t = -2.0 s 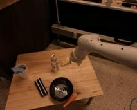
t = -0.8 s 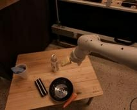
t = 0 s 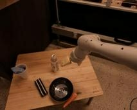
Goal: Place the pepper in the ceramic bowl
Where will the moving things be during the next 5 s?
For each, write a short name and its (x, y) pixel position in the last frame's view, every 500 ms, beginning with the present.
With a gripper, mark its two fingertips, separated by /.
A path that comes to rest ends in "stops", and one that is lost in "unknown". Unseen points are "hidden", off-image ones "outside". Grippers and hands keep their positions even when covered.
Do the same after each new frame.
robot's right gripper: (62, 65)/(77, 63) (66, 66)/(79, 63) (79, 72)/(88, 66) (82, 74)/(89, 66) (85, 82)/(82, 68) (88, 84)/(81, 69) (86, 88)/(79, 70) (85, 96)/(77, 77) (83, 100)/(76, 82) (79, 102)/(73, 85) (79, 102)/(74, 86)

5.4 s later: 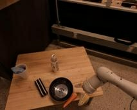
orange pepper: (71, 100) (71, 100) (71, 100) (71, 100) (70, 100) (70, 103) (70, 103) (73, 98) (77, 86) (67, 86) (60, 90)
robot's right gripper: (79, 103)/(75, 87) (77, 104)/(74, 88) (76, 103)/(73, 88) (75, 104)/(72, 89) (74, 102)/(72, 91) (73, 98)/(72, 96) (73, 97)/(73, 96) (79, 89)/(79, 88) (81, 79)/(81, 78) (69, 80)/(69, 79) (62, 86)/(60, 82)

